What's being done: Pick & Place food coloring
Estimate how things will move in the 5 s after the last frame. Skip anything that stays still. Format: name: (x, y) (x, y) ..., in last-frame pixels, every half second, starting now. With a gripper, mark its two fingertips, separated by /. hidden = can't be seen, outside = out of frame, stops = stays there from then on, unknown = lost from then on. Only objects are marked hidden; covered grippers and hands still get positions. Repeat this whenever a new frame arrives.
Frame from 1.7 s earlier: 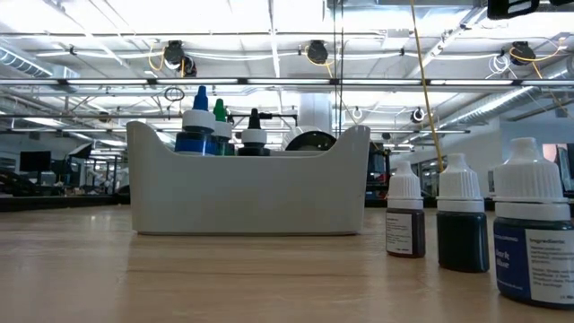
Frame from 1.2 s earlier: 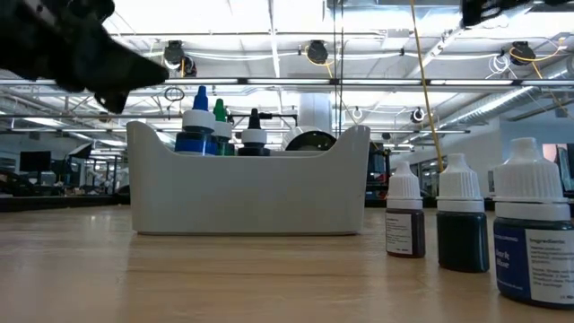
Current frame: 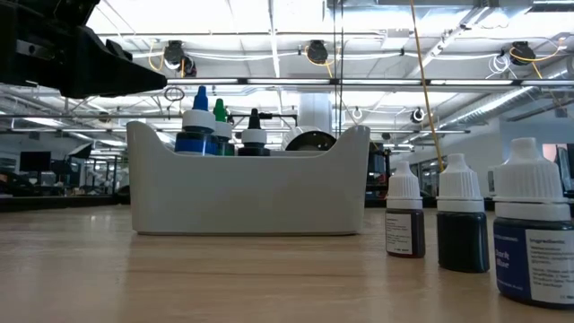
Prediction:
dark blue food coloring bottle: (535, 224) (535, 224) (535, 224) (541, 225) (520, 206) (343, 108) hidden hidden hidden hidden hidden
robot's left gripper: (169, 81)/(166, 80) (168, 84)/(165, 83) (168, 85)/(165, 83) (168, 85)/(165, 83) (168, 85)/(165, 83) (168, 84)/(165, 83) (168, 85)/(164, 83) (167, 88)/(164, 87) (167, 88)/(164, 87) (167, 88)/(164, 87) (169, 65)/(166, 63)
robot's right gripper: outside outside/(491, 40) outside/(503, 164) outside/(466, 232) outside/(523, 264) outside (303, 154)/(298, 152) (315, 202)/(310, 198) (312, 209)/(307, 205) (309, 155)/(298, 152) outside

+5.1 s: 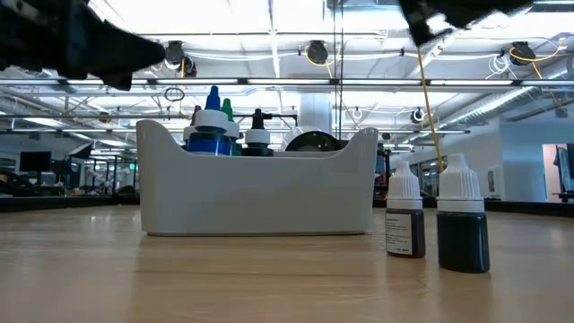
dark teal food coloring bottle: (462, 215) (462, 215) (462, 215) (462, 215) (462, 215) (462, 215) (458, 216) (528, 43) (353, 5) (330, 103) hidden
robot's left gripper: (168, 55)/(164, 53) outside outside (469, 97)/(483, 72) (529, 130)/(558, 114) (513, 205)/(531, 230) (505, 216)/(509, 226) outside (380, 0)/outside (341, 139)/(339, 139) (341, 166)/(339, 167)
robot's right gripper: outside/(419, 1) (455, 28)/(454, 28) outside outside stops

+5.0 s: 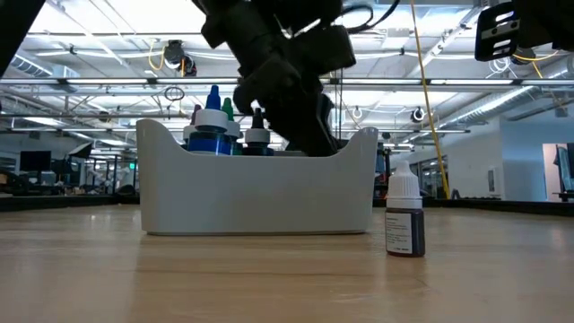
robot's left gripper: (341, 166)/(339, 167) (339, 178)/(337, 179) (354, 129)/(352, 127) outside (142, 39)/(142, 39) (115, 45)/(115, 45) (125, 48)/(120, 43) (115, 70)/(111, 68) (116, 63)/(114, 62) stops
robot's right gripper: outside outside outside outside (521, 10)/(521, 10) (519, 14)/(519, 14) (468, 28)/(468, 28) outside (388, 65)/(355, 76) (408, 155)/(356, 157) (426, 189)/(376, 183)

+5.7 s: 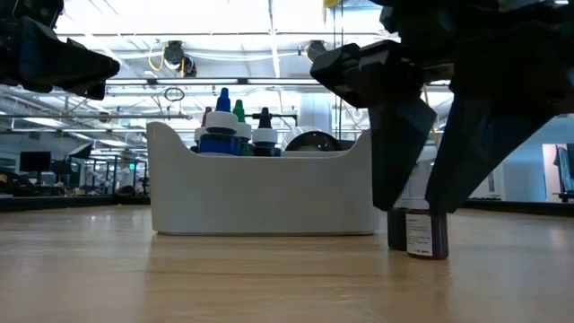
red food coloring bottle: (425, 212) (435, 211) (445, 211) (439, 165) (382, 70) (312, 55) (301, 87) (310, 85) (316, 114) (305, 142) hidden
robot's right gripper: (431, 243)/(390, 229) (466, 247)/(420, 233) (468, 247)/(425, 234) (466, 242)/(444, 236) (391, 21)/(368, 31) (307, 88)/(300, 91) (288, 100)/(285, 101) (295, 91)/(293, 92) (308, 124)/(307, 124) (295, 143)/(295, 144) (301, 162)/(302, 162)

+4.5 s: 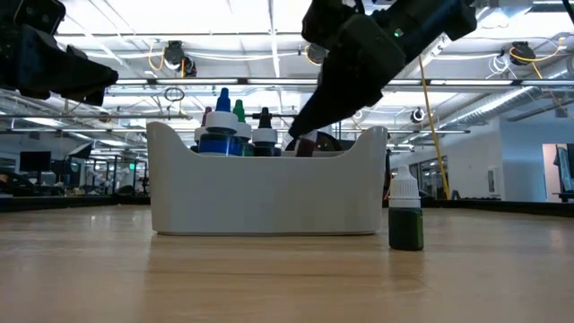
green food coloring bottle: (405, 210) (405, 210) (405, 210) (405, 210) (405, 210) (405, 210) (405, 210) (405, 210) (405, 210) (406, 210) (398, 184)
white plastic caddy: (266, 184) (267, 184) (268, 184) (272, 184) (278, 185) stops
robot's right gripper: (295, 143)/(295, 144) (301, 162)/(302, 162) (300, 185)/(301, 185) (304, 200)/(305, 199) (305, 104)/(307, 111) (391, 28)/(382, 41) (426, 123)/(418, 133) (419, 180)/(414, 185) (405, 214)/(402, 215) (390, 221)/(391, 220) (392, 221)/(392, 221)

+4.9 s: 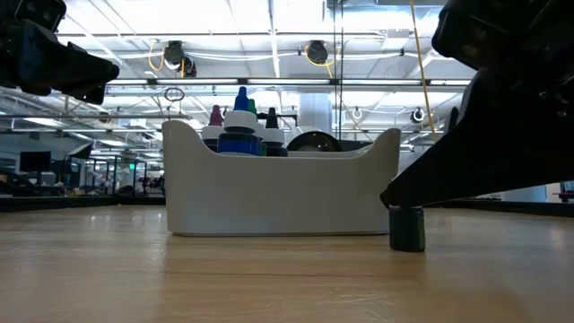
green food coloring bottle: (406, 210) (363, 79) (313, 35) (310, 66) (312, 93) (313, 119) (312, 145) hidden hidden hidden hidden
robot's left gripper: (119, 69)/(111, 65) (119, 68)/(111, 65) (119, 68)/(111, 65) (119, 68)/(111, 65) (119, 68)/(111, 65) (119, 68)/(111, 65) (119, 68)/(111, 65) (119, 68)/(111, 65) (119, 68)/(111, 65) (119, 68)/(111, 64) (96, 70)/(86, 66)
robot's right gripper: (392, 221)/(392, 221) (372, 108)/(369, 115) (305, 31)/(309, 35) (308, 111)/(312, 112) (303, 117)/(307, 119) (305, 126)/(309, 127) (302, 158)/(307, 158) (307, 164)/(311, 164) (305, 164)/(312, 164) (299, 147)/(306, 149) (389, 68)/(389, 68)

